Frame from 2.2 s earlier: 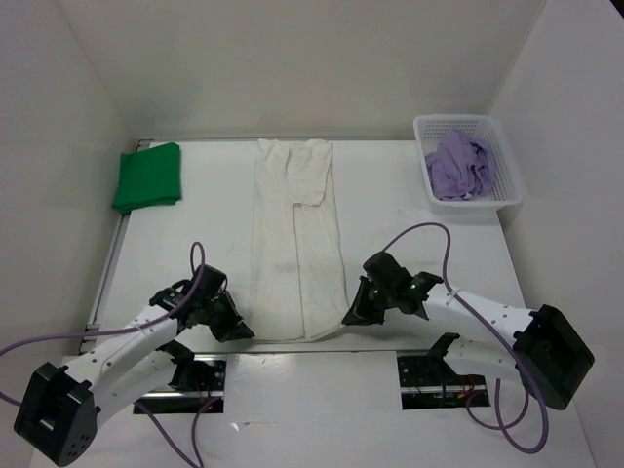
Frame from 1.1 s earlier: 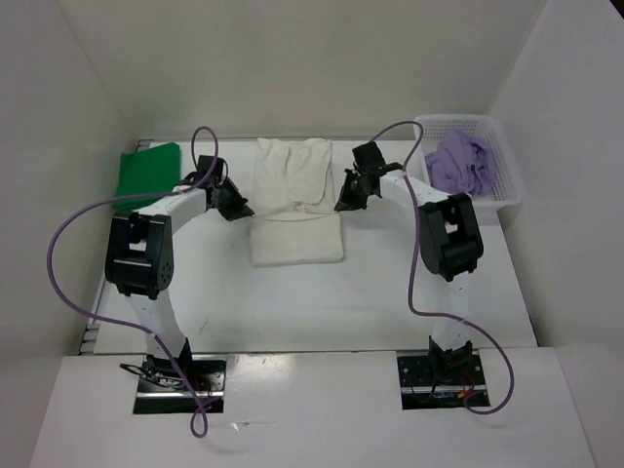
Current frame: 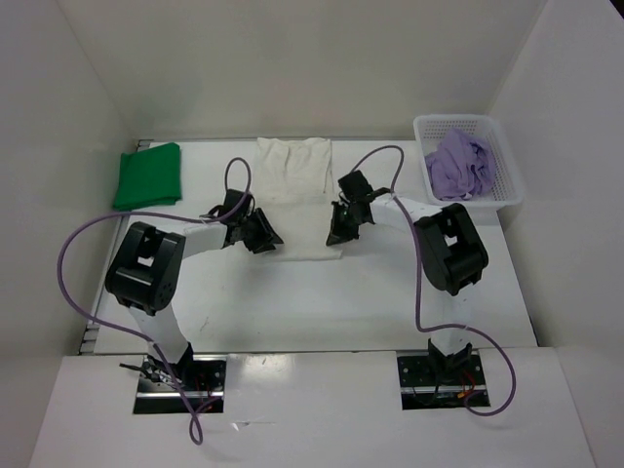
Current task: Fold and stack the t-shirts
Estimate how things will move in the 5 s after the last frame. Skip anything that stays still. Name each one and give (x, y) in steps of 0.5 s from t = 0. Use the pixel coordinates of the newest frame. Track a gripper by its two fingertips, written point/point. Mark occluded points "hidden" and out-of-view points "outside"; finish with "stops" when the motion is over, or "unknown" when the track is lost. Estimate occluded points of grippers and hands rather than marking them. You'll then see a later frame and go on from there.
white t-shirt: (296, 201) (301, 212) (304, 220) (304, 220) (305, 224) (307, 229) (307, 221) (306, 208) (306, 208) (307, 216) (309, 224)
robot's left gripper: (275, 246)/(282, 241) (255, 277)/(268, 268) (252, 284)/(266, 275) (262, 282)/(266, 280) (263, 279)/(263, 279) (257, 274)/(257, 274) (257, 197)/(257, 197) (253, 183)/(263, 175) (287, 205)/(296, 198) (282, 253)/(291, 247) (287, 207)/(297, 200)
robot's right gripper: (328, 242)/(328, 242) (341, 267)/(344, 268) (352, 269)/(362, 274) (352, 273)/(353, 273) (352, 278)/(352, 278) (357, 281)/(357, 281) (349, 192)/(349, 192) (343, 176)/(349, 180) (330, 187)/(330, 187) (332, 245)/(332, 245) (324, 216)/(324, 216)

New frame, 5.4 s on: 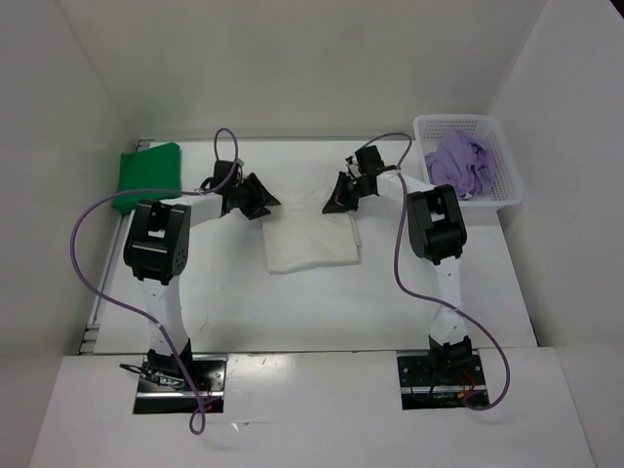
white t-shirt: (310, 231) (310, 231) (318, 228) (307, 192) (203, 179) (153, 184) stops
purple t-shirt: (460, 167) (460, 167) (460, 167) (460, 167) (460, 167) (460, 167) (460, 167) (460, 167) (460, 167) (457, 169) (418, 177)
robot's left gripper: (270, 211)/(278, 203) (247, 214)/(262, 201) (276, 229)/(289, 221) (303, 178)/(303, 178) (148, 171)/(158, 147) (183, 218)/(194, 194) (298, 261)/(303, 259) (302, 263)/(312, 261) (305, 263)/(315, 261) (302, 257)/(313, 255) (280, 226)/(294, 218)
robot's right gripper: (324, 212)/(324, 212) (323, 202)/(328, 205) (337, 192)/(344, 195) (357, 214)/(364, 218) (354, 217)/(361, 221) (359, 218)/(361, 219) (429, 158)/(434, 161) (460, 163)/(470, 174) (470, 158)/(477, 168) (464, 174)/(464, 174) (467, 35)/(467, 35)

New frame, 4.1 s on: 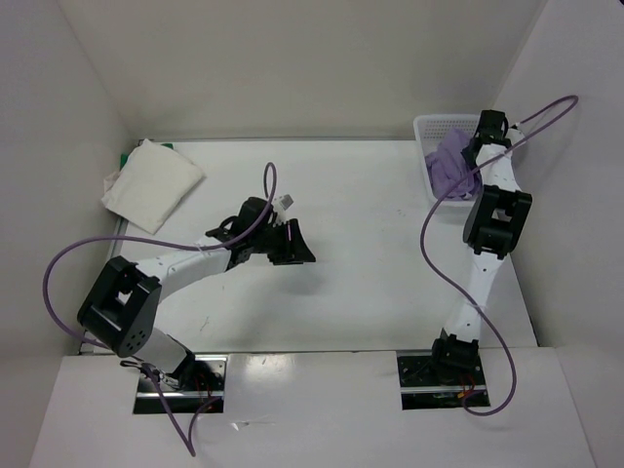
purple t-shirt: (460, 167) (456, 170) (405, 179) (347, 210) (289, 267) (294, 249) (293, 256) (292, 256) (295, 246) (306, 222) (317, 197)
robot's left gripper: (304, 261)/(314, 259) (301, 251)/(314, 247) (264, 216)/(277, 205) (217, 206)/(227, 191) (217, 221)/(228, 207) (234, 273)/(253, 261) (266, 284)/(268, 283) (276, 221)/(277, 221) (258, 253)/(279, 244) (280, 220)/(280, 220) (240, 197)/(259, 182)
robot's right gripper: (469, 162)/(472, 166) (464, 164)/(464, 164) (447, 3)/(447, 3) (367, 89)/(367, 89) (322, 140)/(322, 141) (360, 226)/(362, 227) (338, 301)/(349, 306) (324, 298)/(328, 301) (354, 253)/(354, 253) (378, 248)/(378, 248) (376, 244)/(376, 244)

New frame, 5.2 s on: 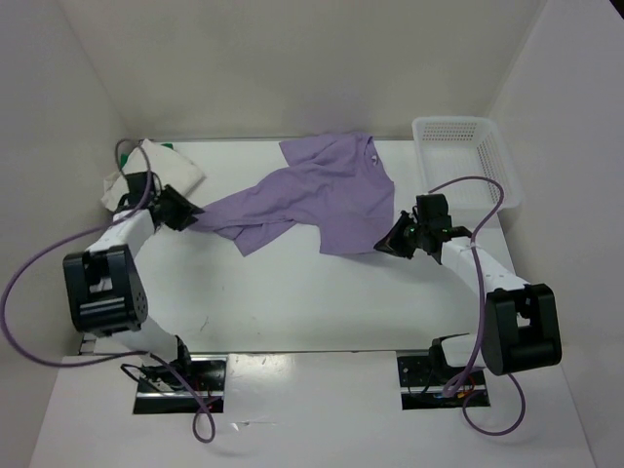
purple t-shirt: (318, 195) (318, 195) (315, 195) (301, 194) (287, 191) (358, 177) (296, 203) (315, 123) (303, 173) (299, 205) (300, 208)
robot's left gripper: (199, 218)/(204, 210) (187, 238)/(193, 225) (193, 229)/(197, 219) (195, 217)/(195, 217) (153, 118)/(153, 118) (130, 85)/(130, 85) (184, 124)/(184, 124) (145, 71)/(145, 71) (192, 206)/(192, 206) (189, 251)/(189, 251) (188, 240)/(188, 240)
robot's right gripper: (376, 247)/(376, 247) (375, 248)/(375, 248) (375, 248)/(375, 248) (376, 244)/(376, 244) (430, 94)/(430, 94) (480, 17)/(480, 17) (398, 81)/(398, 81) (431, 20)/(431, 20) (394, 228)/(394, 228) (399, 265)/(399, 265) (398, 241)/(398, 241)

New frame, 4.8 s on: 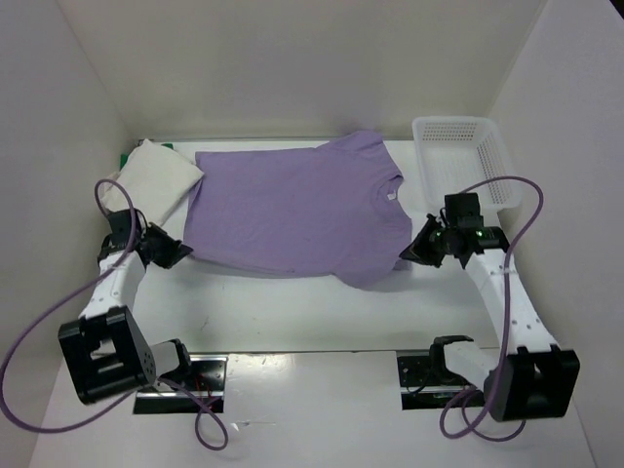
purple t-shirt: (300, 210) (299, 204) (298, 198) (297, 193) (297, 193) (297, 193) (297, 194) (303, 207) (308, 222) (310, 227) (310, 227)
robot's left gripper: (190, 249)/(190, 249) (189, 235)/(189, 235) (191, 220)/(191, 220) (184, 221)/(191, 207) (188, 244)/(193, 234) (194, 242)/(195, 239) (195, 240)/(195, 240) (194, 253)/(194, 253) (195, 276)/(202, 264) (208, 238)/(210, 235) (262, 254)/(264, 253)
robot's right gripper: (402, 255)/(402, 255) (393, 205)/(393, 205) (388, 173)/(388, 173) (383, 165)/(387, 167) (396, 207)/(396, 207) (397, 232)/(404, 238) (402, 231)/(402, 231) (418, 240)/(418, 240) (428, 254)/(430, 256) (396, 252)/(396, 252) (358, 253)/(364, 257)

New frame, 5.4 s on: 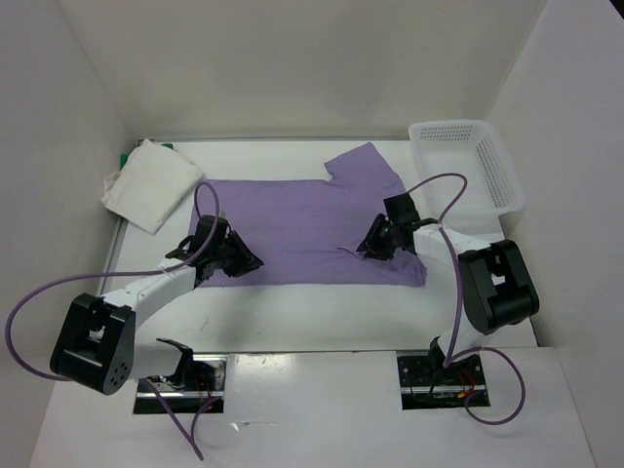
purple t-shirt: (310, 227) (310, 227) (310, 227) (310, 227) (309, 231) (308, 235) (305, 246) stops
robot's left gripper: (259, 265)/(262, 263) (253, 268)/(255, 266) (246, 269)/(249, 267) (246, 260)/(249, 258) (271, 273)/(273, 272) (264, 292)/(268, 290) (245, 248)/(245, 248) (197, 205)/(202, 200) (187, 198)/(196, 191) (192, 199)/(196, 197) (196, 196)/(196, 196)
robot's right gripper: (358, 250)/(364, 254) (360, 253)/(366, 256) (352, 243)/(356, 245) (337, 212)/(341, 215) (319, 267)/(319, 267) (322, 283)/(322, 283) (329, 259)/(329, 259) (326, 240)/(326, 240) (329, 239)/(329, 239) (326, 232)/(327, 232) (341, 175)/(350, 178)

